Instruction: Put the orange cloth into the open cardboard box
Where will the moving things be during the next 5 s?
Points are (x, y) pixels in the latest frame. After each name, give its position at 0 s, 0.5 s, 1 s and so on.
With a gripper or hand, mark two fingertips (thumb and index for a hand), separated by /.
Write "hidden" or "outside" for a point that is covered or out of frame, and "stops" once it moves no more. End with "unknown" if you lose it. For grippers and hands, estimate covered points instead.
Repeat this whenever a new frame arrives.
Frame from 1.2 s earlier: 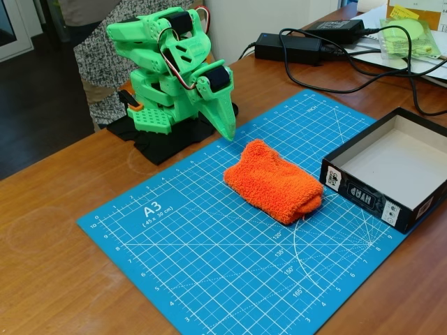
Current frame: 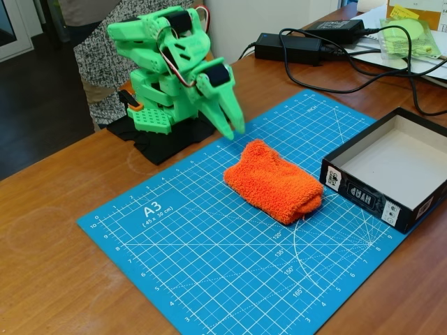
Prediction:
orange cloth: (273, 183) (273, 184) (275, 173) (294, 127) (374, 153) (409, 136) (406, 147) (390, 160) (381, 164) stops
operator's hand: outside outside outside outside outside (44, 249)/(40, 292) (39, 277)/(45, 307) outside outside outside outside
gripper: (235, 139)/(241, 136) (237, 153)/(258, 152) (243, 182)/(257, 188) (275, 94)/(277, 94) (350, 152)/(351, 152) (405, 100)/(407, 100) (388, 132)/(399, 132) (392, 105)/(431, 98) (325, 16)/outside (252, 85)/(253, 84) (236, 137)/(236, 137)

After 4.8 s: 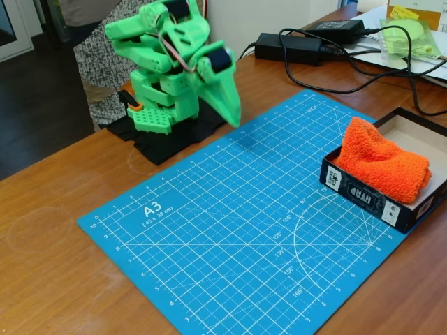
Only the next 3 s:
gripper: (240, 121)/(240, 121) (236, 138)/(236, 138) (236, 138)/(236, 138) (237, 138)/(237, 138) (237, 137)/(237, 137) stops

